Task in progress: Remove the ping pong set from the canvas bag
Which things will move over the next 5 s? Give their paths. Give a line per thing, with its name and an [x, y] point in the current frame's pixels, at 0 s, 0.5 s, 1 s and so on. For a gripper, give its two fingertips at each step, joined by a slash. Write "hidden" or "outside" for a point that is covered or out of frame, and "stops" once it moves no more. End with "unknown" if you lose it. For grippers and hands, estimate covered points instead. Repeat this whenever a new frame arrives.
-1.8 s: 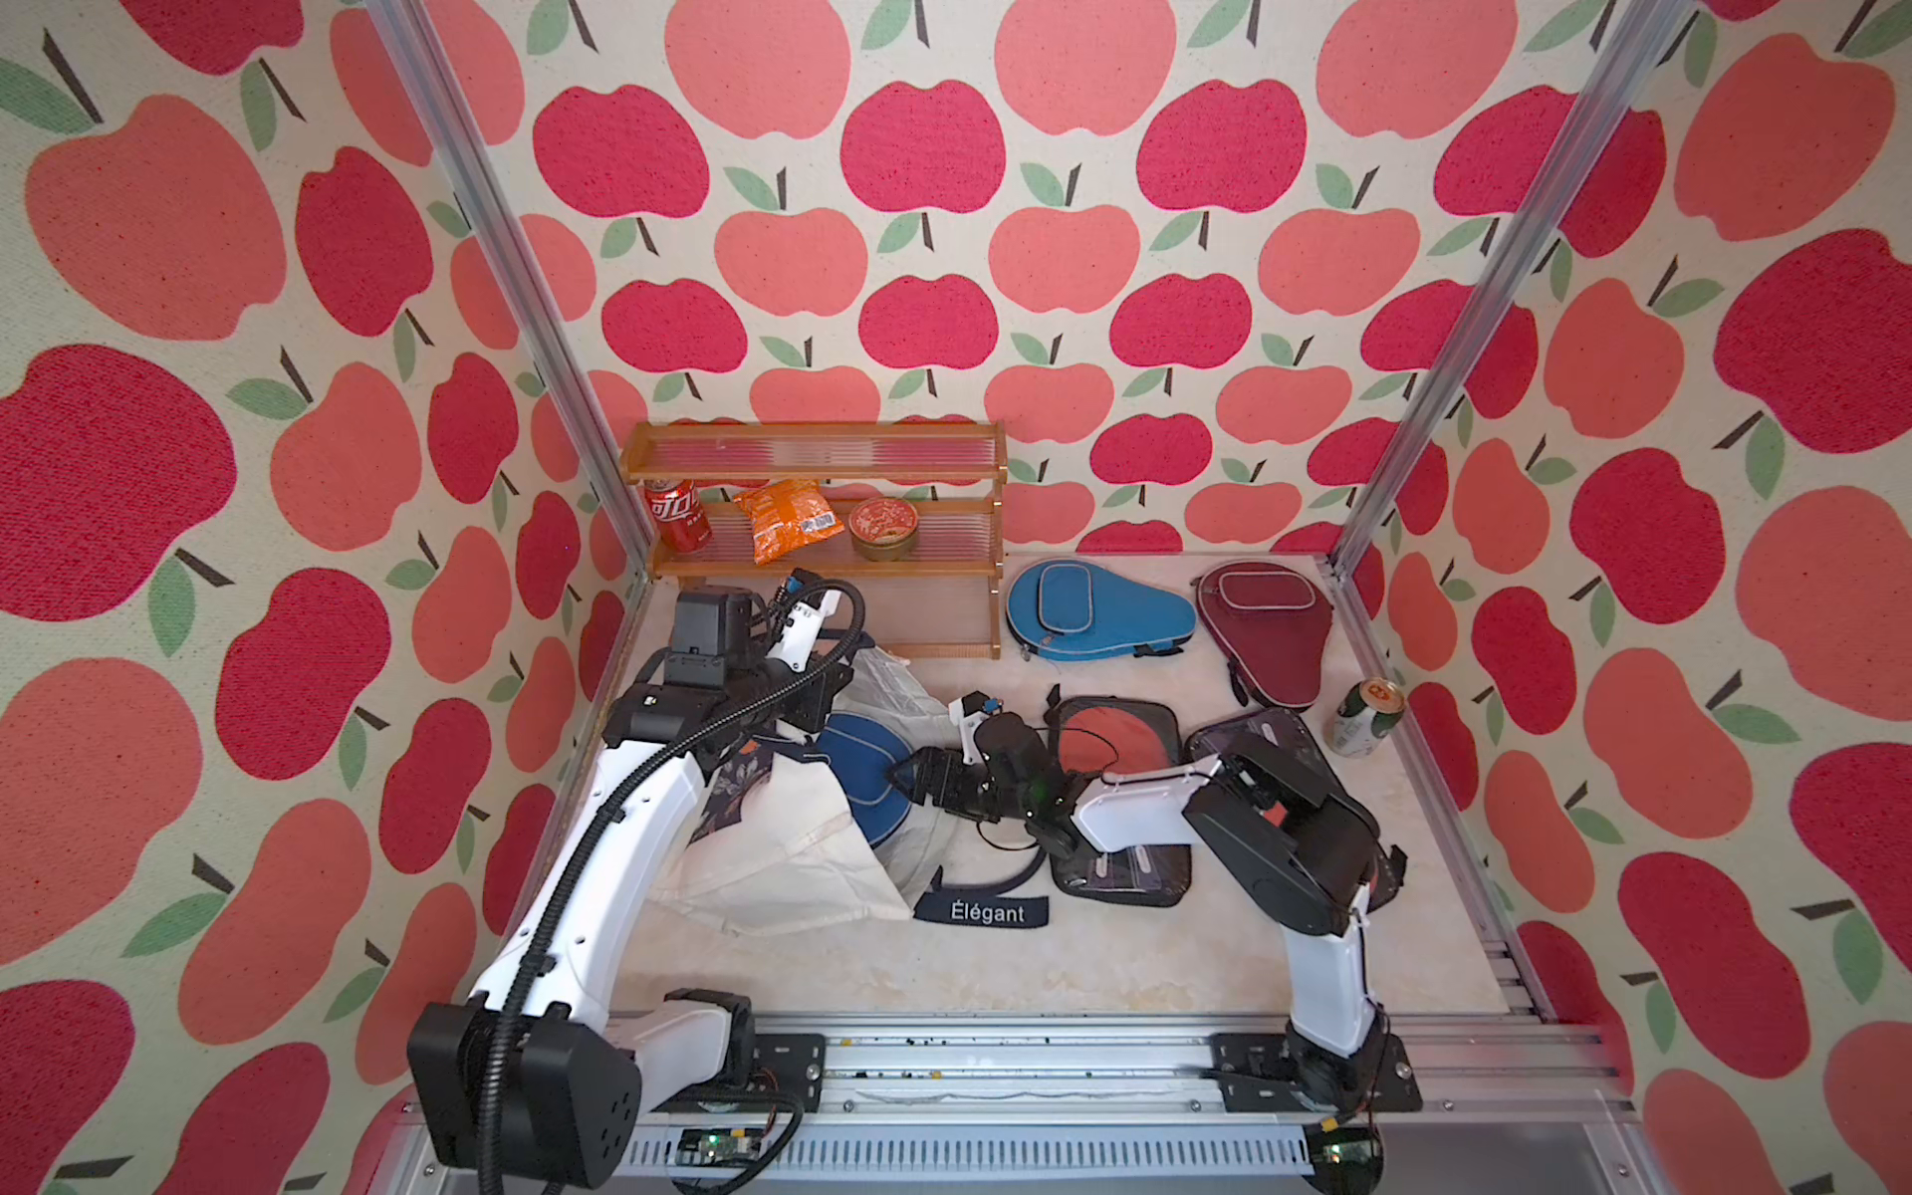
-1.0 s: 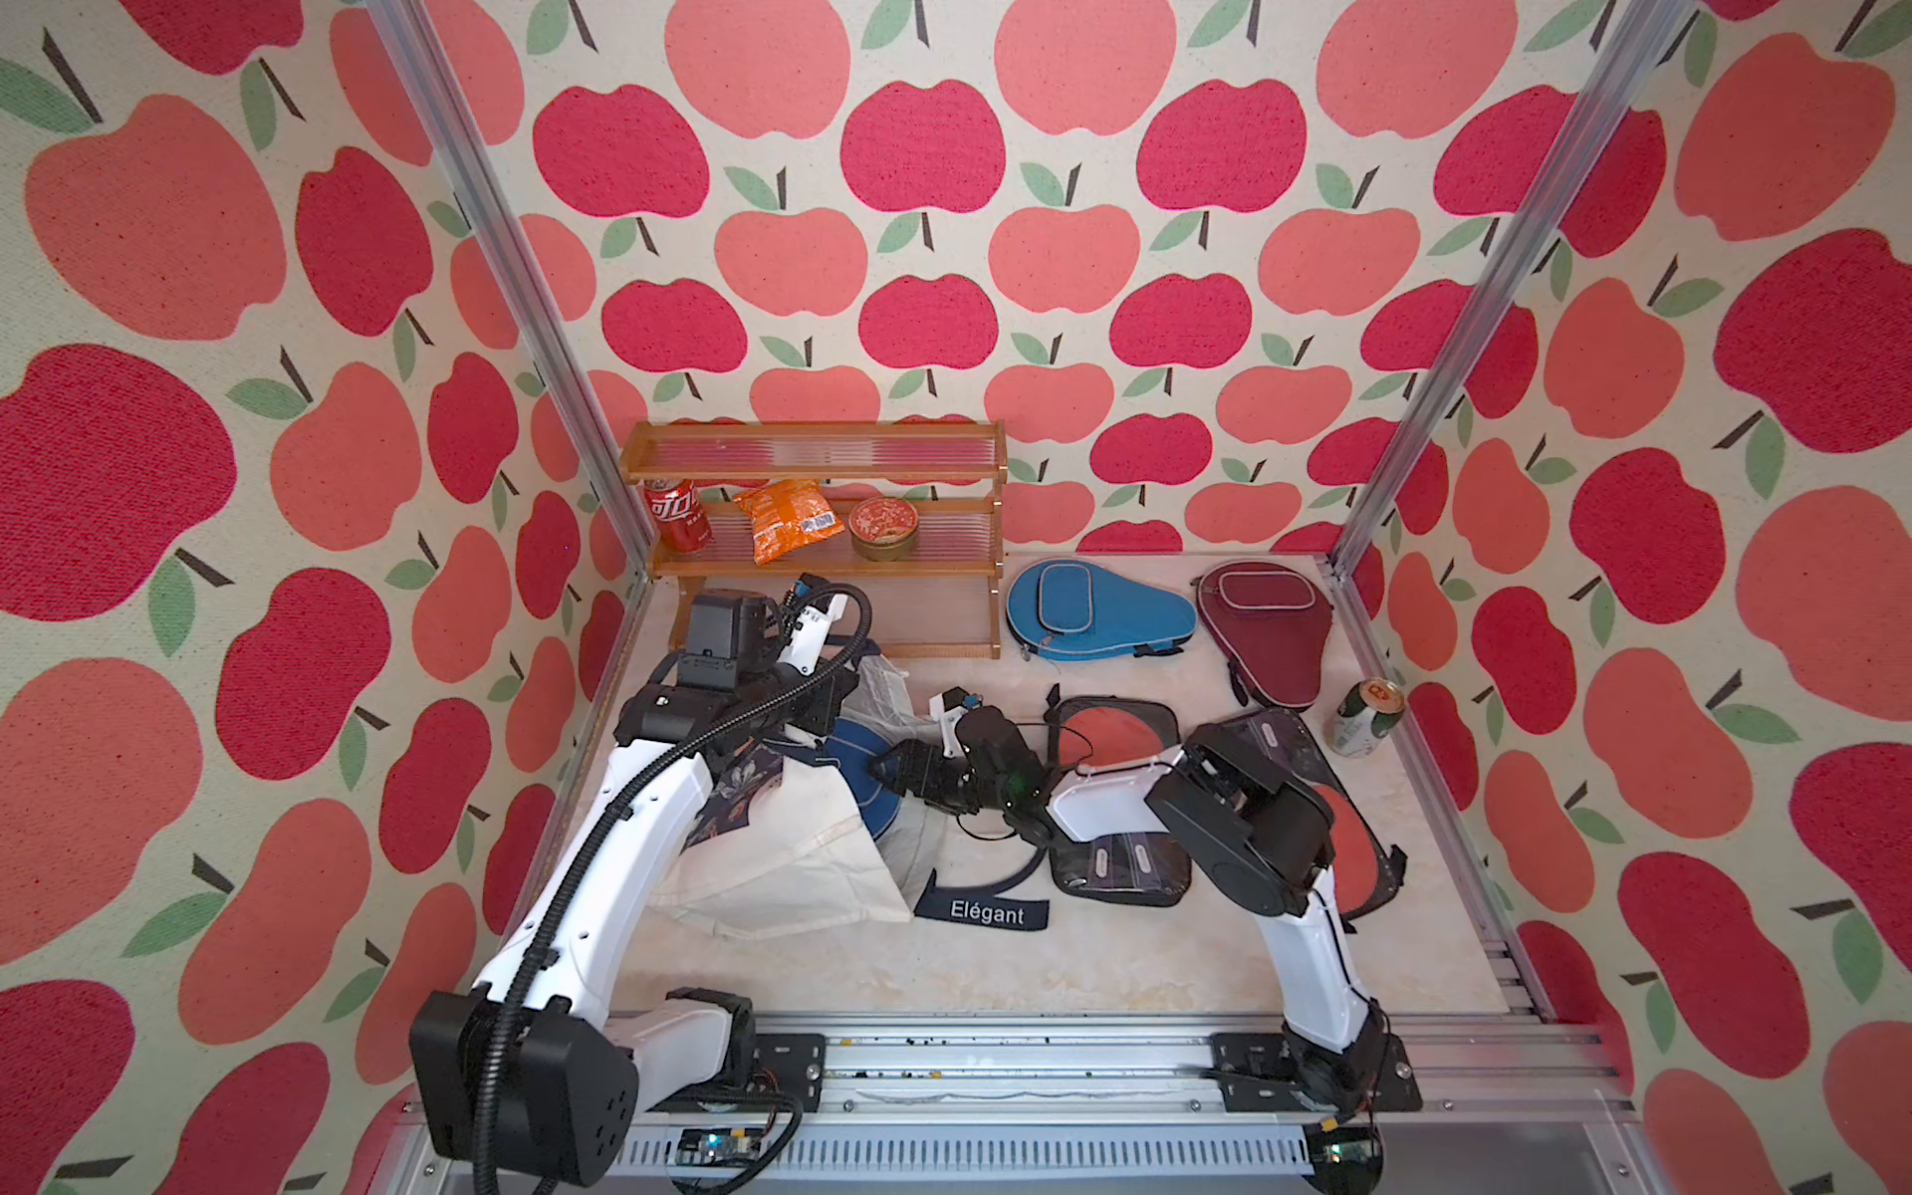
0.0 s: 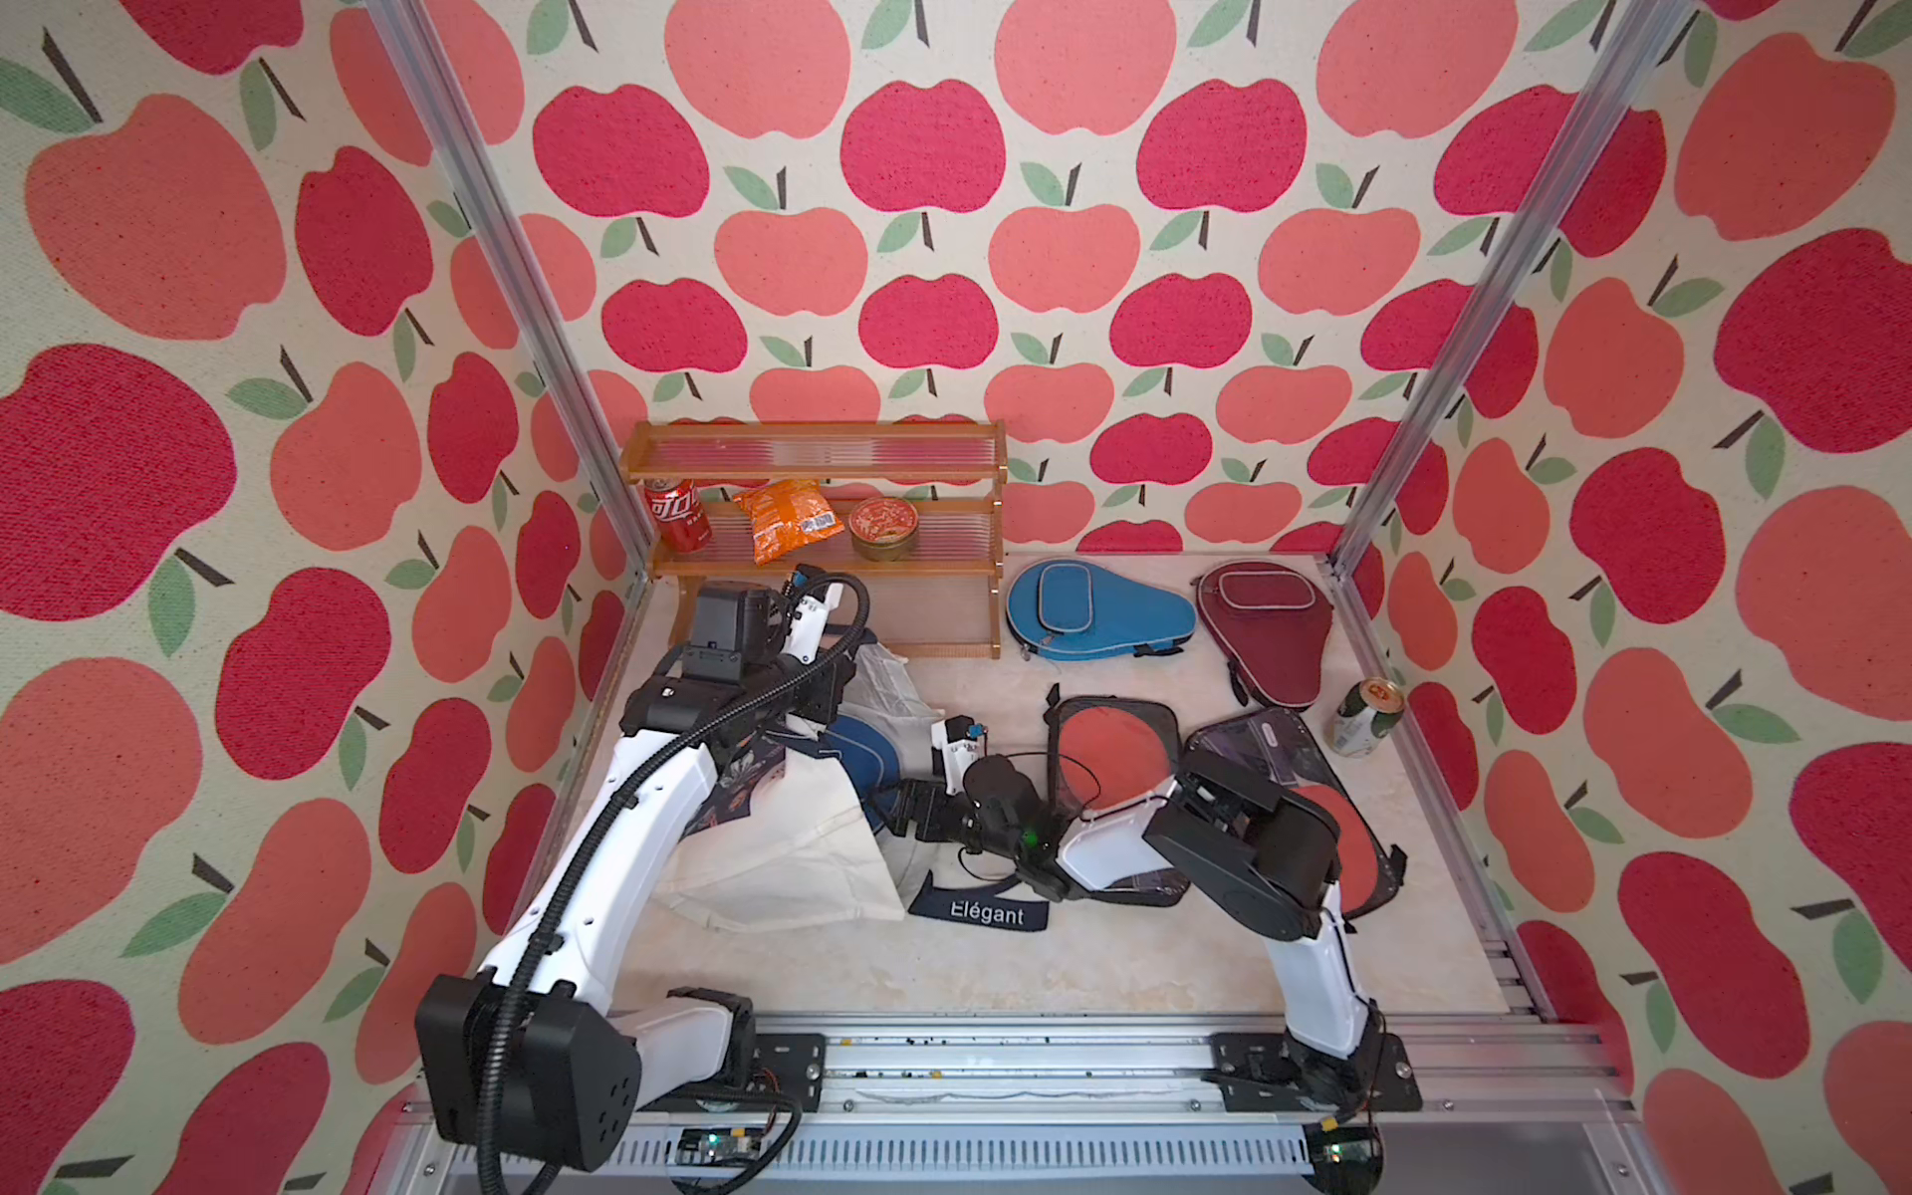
dark blue paddle case: [831, 777] [828, 774] [833, 777] [833, 771] [831, 771] [828, 768] [828, 759] [834, 753] [844, 746] [869, 737] [923, 713]
robot's right gripper: [867, 796]/[906, 799] [850, 802]/[894, 798] [860, 796]/[909, 795] [854, 778]/[896, 781] [849, 762]/[876, 769] [842, 769]/[864, 787] [843, 751]/[855, 763] [850, 749]/[860, 756] [859, 754]/[872, 756] [887, 748]/[903, 746] [946, 721]/[964, 718]

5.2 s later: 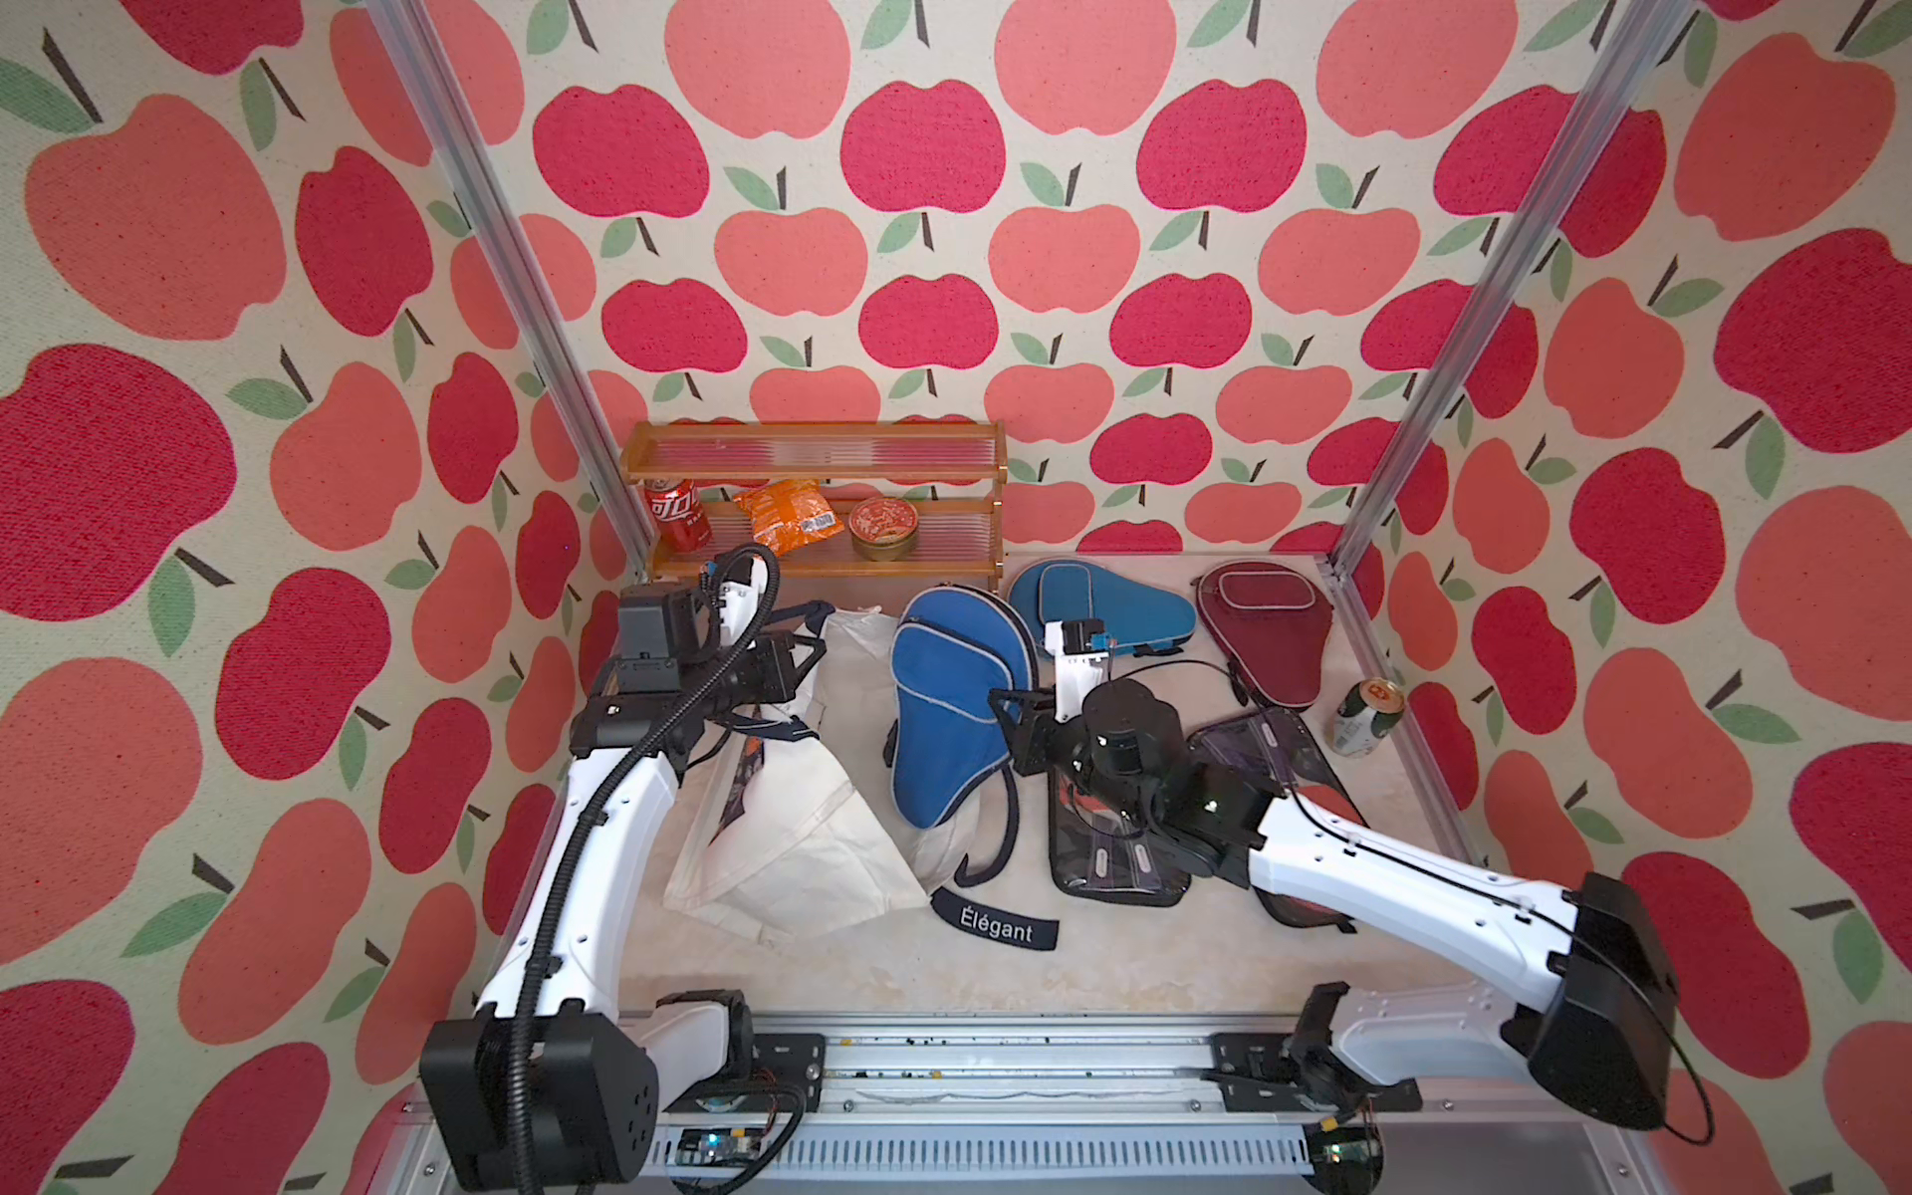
dark blue paddle case: [956, 696] [1047, 641] [1097, 631] [1069, 651] [1014, 672] [960, 711] [938, 729] stops
robot's right gripper: [992, 693]/[1010, 691] [1084, 645]/[1103, 645] [1145, 631]/[1164, 635] [1106, 648]/[1122, 653] [1044, 678]/[1057, 686] [991, 708]/[999, 720] [977, 724]/[984, 737] [968, 726]/[989, 759] [966, 712]/[1008, 756] [980, 695]/[1029, 736] [974, 686]/[1026, 706]

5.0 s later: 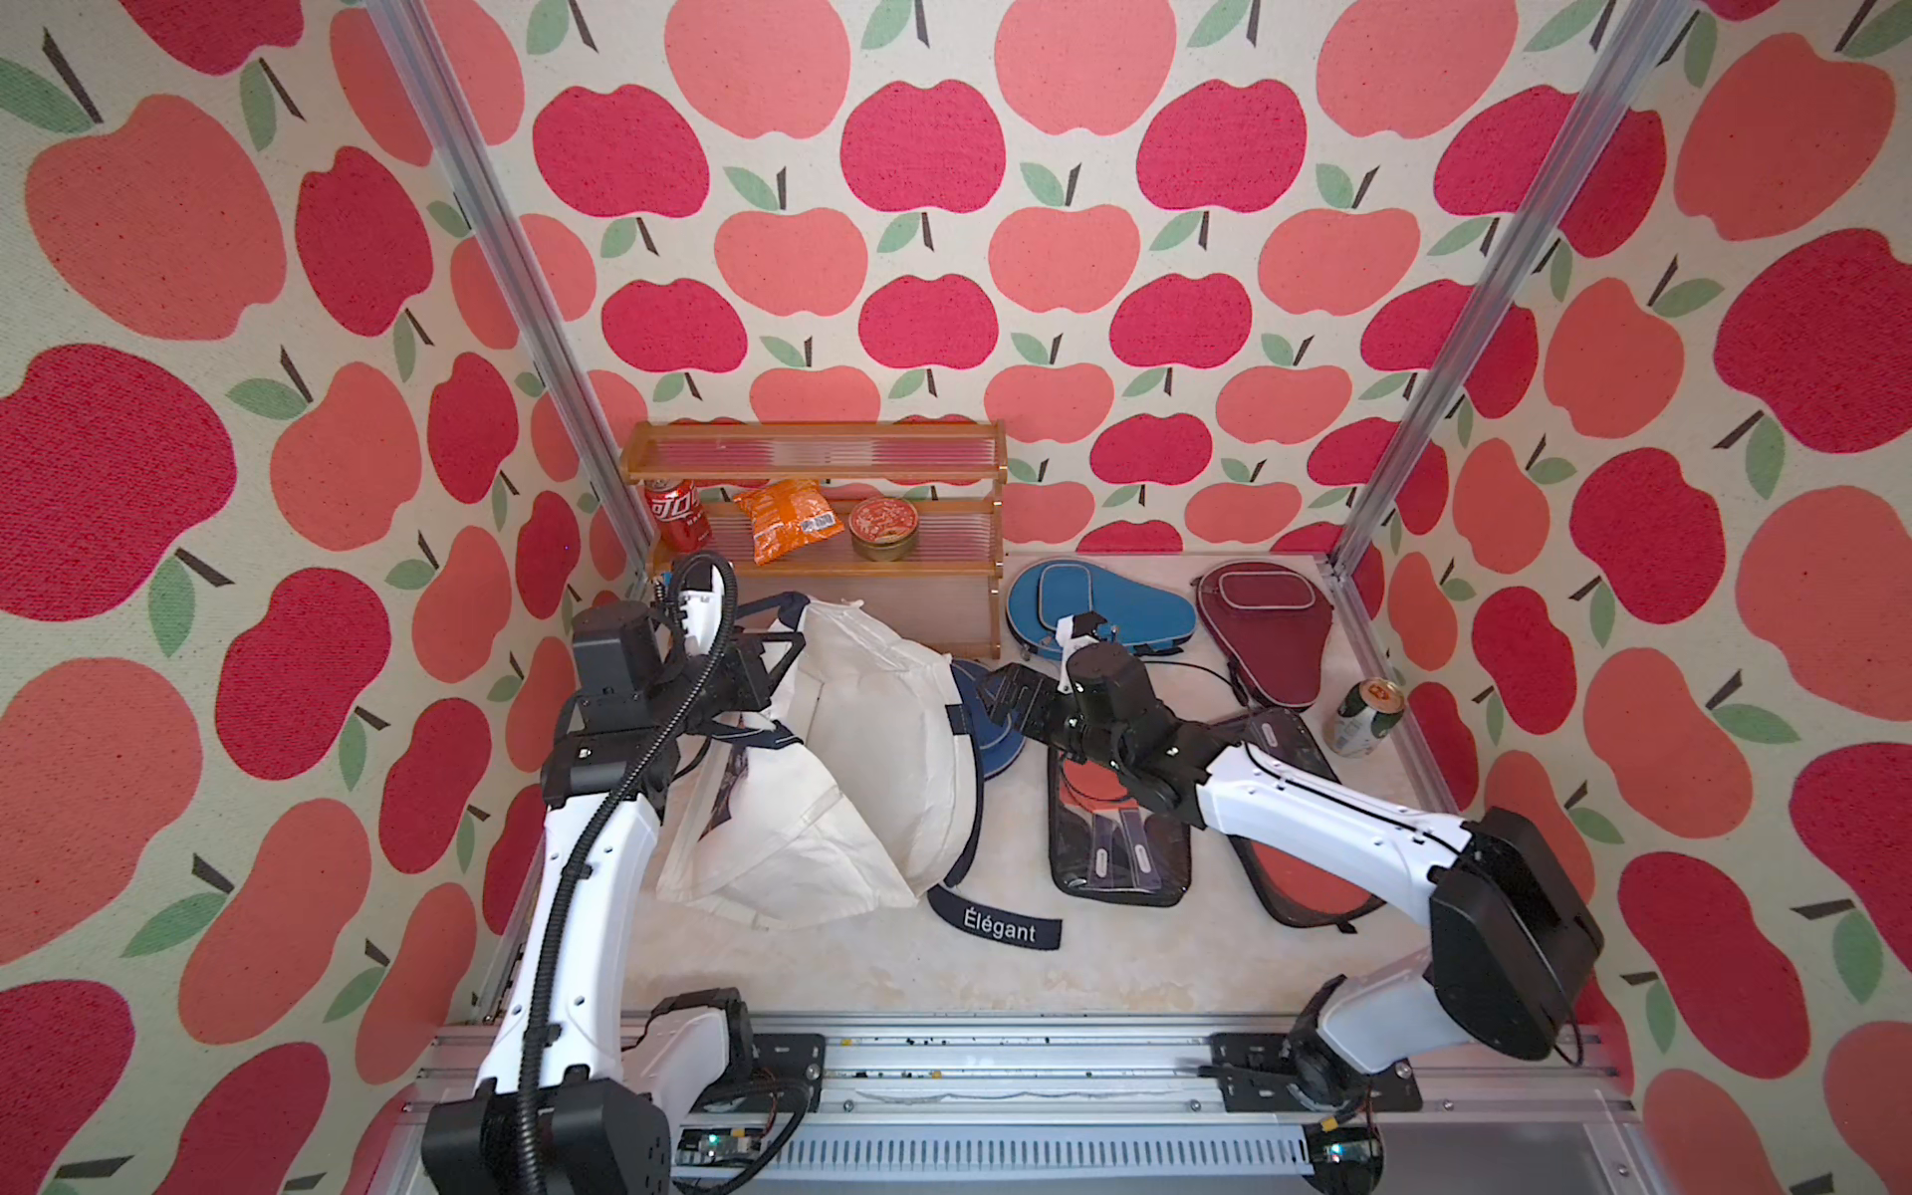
cream canvas bag: [819, 765] [817, 761] [838, 741] [846, 726] [828, 726] [753, 733] [695, 751] [672, 765] [635, 786] [617, 790] [609, 785]
robot's left gripper: [796, 639]/[798, 639] [796, 640]/[798, 640] [782, 626]/[784, 626] [804, 657]/[806, 656] [776, 639]/[779, 638] [626, 663]/[628, 660] [594, 680]/[617, 652] [575, 636]/[633, 596] [583, 626]/[652, 585] [598, 618]/[671, 581] [621, 613]/[694, 580]
robot's right gripper: [977, 682]/[1030, 705] [924, 754]/[965, 754] [931, 682]/[934, 682] [972, 664]/[975, 664] [940, 675]/[943, 675] [799, 683]/[802, 682] [766, 685]/[768, 685] [756, 686]/[758, 686] [713, 717]/[716, 718] [681, 707]/[683, 708] [680, 686]/[707, 702]

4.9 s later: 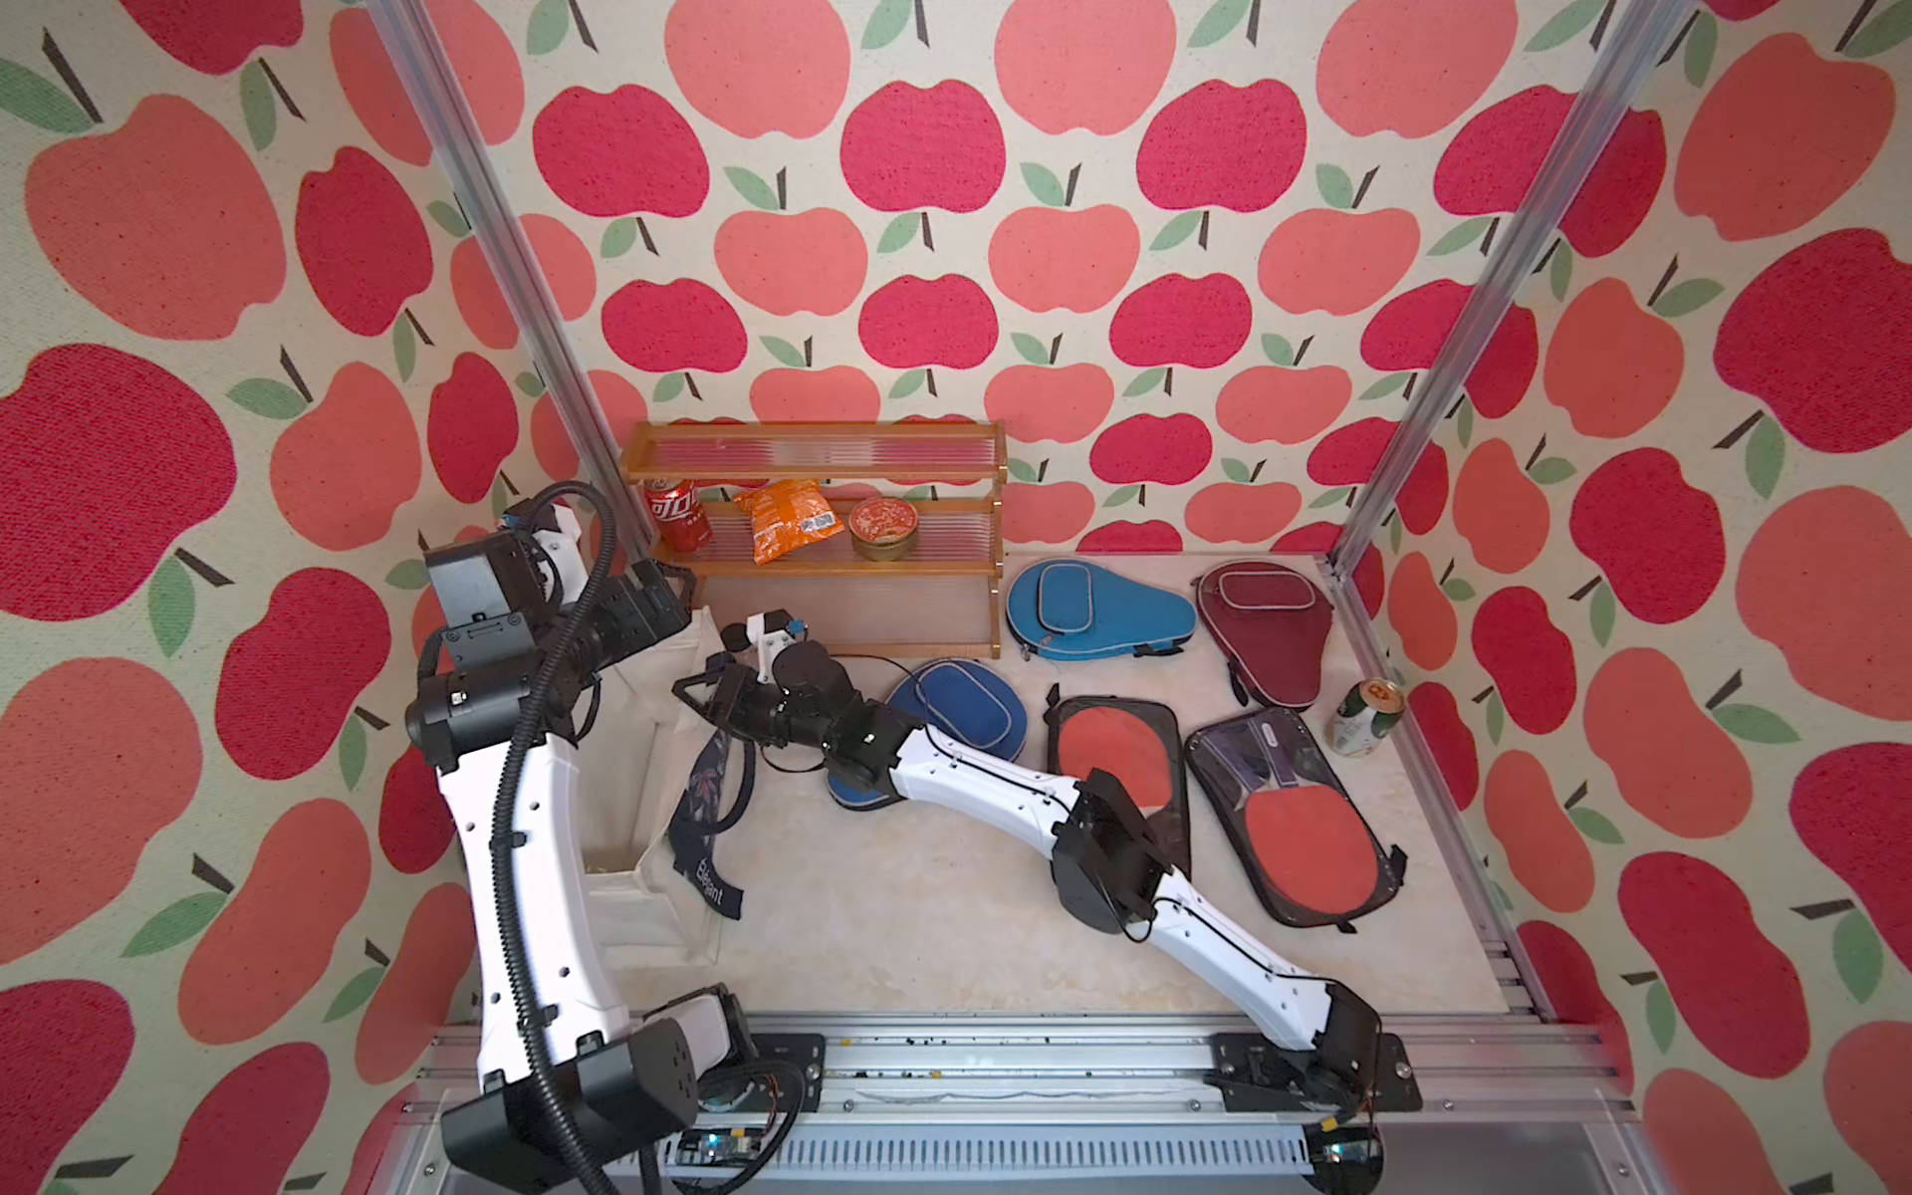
cream canvas bag: [609, 786] [609, 783] [609, 783] [609, 774] [609, 762] [606, 761] [587, 759] [568, 756] stops
robot's left gripper: [615, 614]/[688, 579] [651, 606]/[724, 579] [674, 613]/[748, 591] [797, 652]/[870, 649] [857, 779]/[925, 779] [815, 804]/[882, 792] [735, 801]/[801, 773] [718, 798]/[782, 764] [780, 741]/[854, 728] [781, 693]/[856, 702] [746, 703]/[819, 704]
robot's right gripper: [674, 687]/[691, 697] [715, 652]/[755, 674] [744, 646]/[778, 666] [965, 546]/[997, 567] [1091, 558]/[1126, 584] [1102, 567]/[1139, 585] [1096, 577]/[1137, 586] [1106, 595]/[1156, 599] [1149, 626]/[1212, 634] [1184, 673]/[1259, 665] [1210, 711]/[1288, 703]

